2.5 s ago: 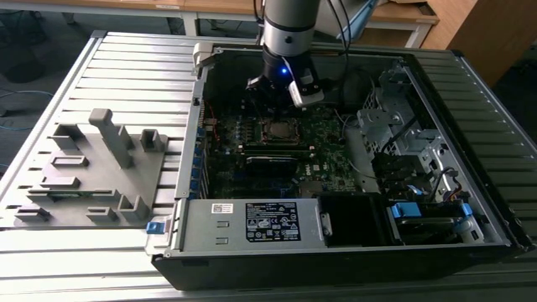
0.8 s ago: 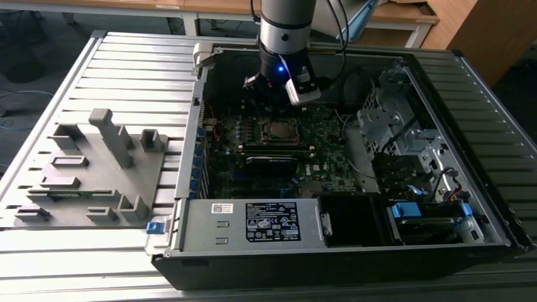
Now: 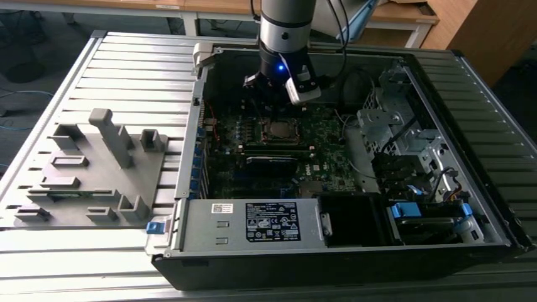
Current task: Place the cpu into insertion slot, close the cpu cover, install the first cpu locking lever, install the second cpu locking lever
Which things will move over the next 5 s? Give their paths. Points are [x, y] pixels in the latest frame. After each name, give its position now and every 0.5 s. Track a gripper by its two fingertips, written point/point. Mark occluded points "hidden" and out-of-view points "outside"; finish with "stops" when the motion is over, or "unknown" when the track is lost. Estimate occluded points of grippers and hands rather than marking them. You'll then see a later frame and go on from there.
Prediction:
gripper: [277, 119]/[277, 119] [277, 118]/[277, 118] [277, 118]/[277, 118] [275, 118]/[275, 118] [273, 118]/[272, 118] [271, 118]/[271, 118] [271, 117]/[271, 117] [271, 116]/[271, 115] [270, 116]/[270, 116] [265, 116]/[265, 116] [260, 116]/[260, 116]

